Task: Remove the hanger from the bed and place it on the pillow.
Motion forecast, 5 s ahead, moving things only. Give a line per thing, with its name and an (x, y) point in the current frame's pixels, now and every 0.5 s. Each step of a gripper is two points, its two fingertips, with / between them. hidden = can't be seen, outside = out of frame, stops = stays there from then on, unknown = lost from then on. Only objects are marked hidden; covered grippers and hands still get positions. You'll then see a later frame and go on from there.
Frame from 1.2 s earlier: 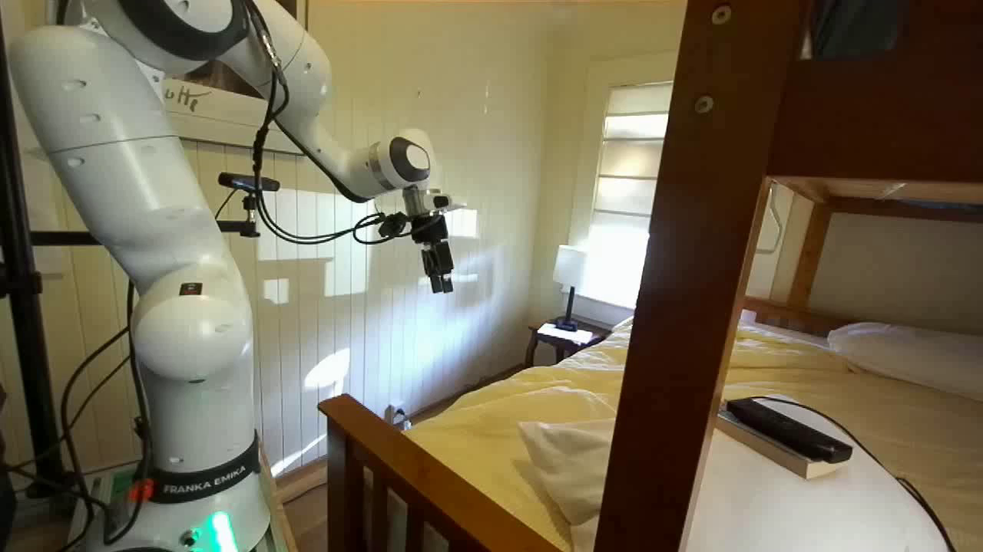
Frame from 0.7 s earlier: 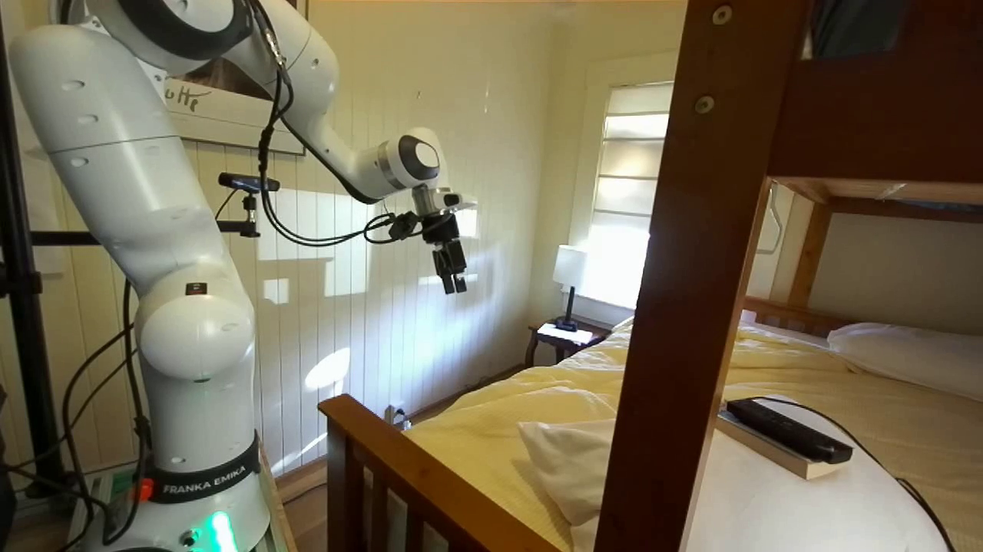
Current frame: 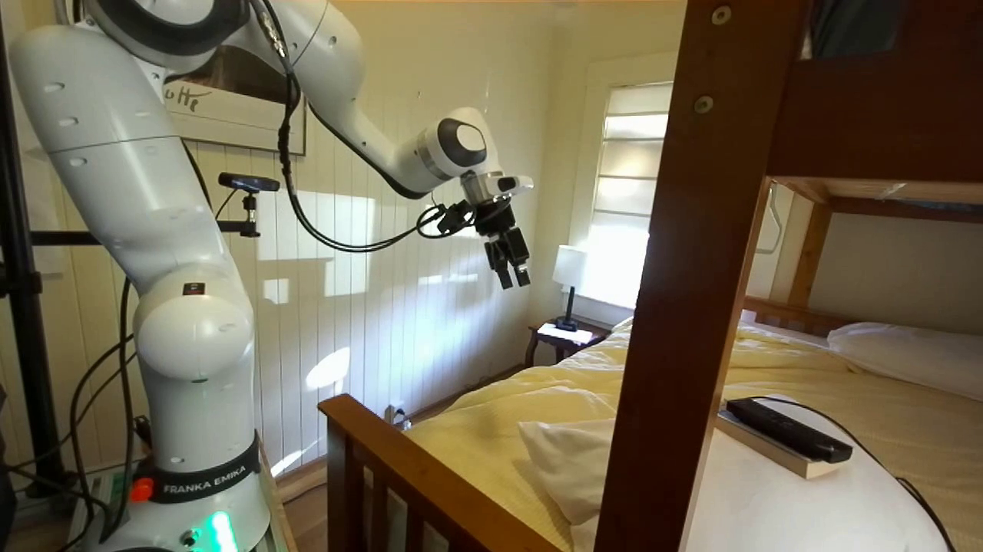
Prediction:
gripper: (526, 285)/(510, 288) (553, 281)/(531, 284) (612, 279)/(578, 278) (617, 281)/(583, 280) (649, 265)/(610, 270) (667, 223)/(627, 242) (703, 153)/(669, 189) (708, 148)/(678, 188) (716, 154)/(696, 199) (716, 175)/(700, 218) (734, 177)/(727, 218)

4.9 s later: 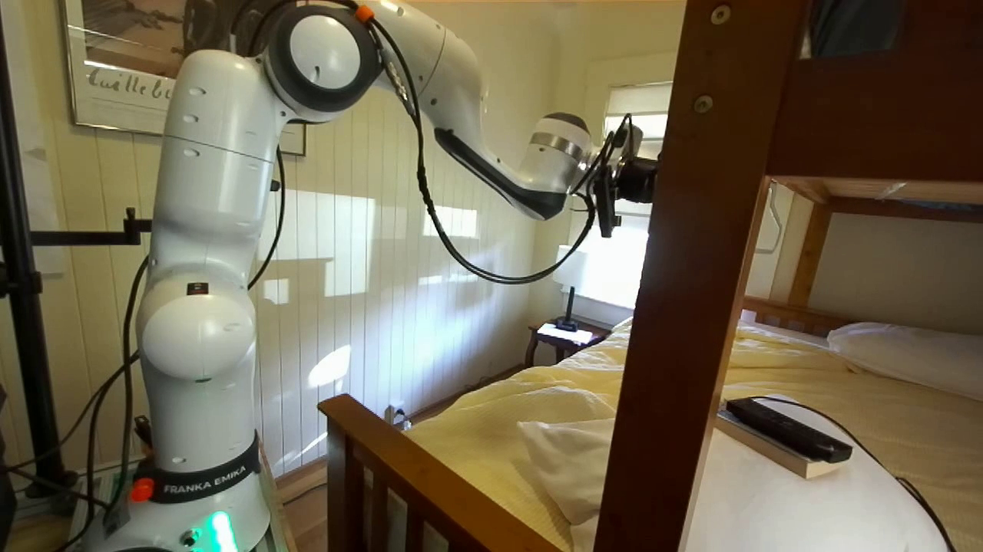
white plastic hanger: (734, 219) (734, 219) (734, 219) (726, 211) hidden hidden (691, 304) (713, 334) (753, 369) (778, 408) (789, 451)
gripper: (730, 175)/(723, 217) (746, 185)/(742, 220) (755, 196)/(753, 213) (746, 199)/(746, 202) (704, 213)/(703, 215) (688, 272)/(687, 273) (697, 327)/(695, 328) (708, 340)/(706, 342) (704, 367)/(702, 370) (699, 361)/(697, 366) (709, 335)/(691, 371)

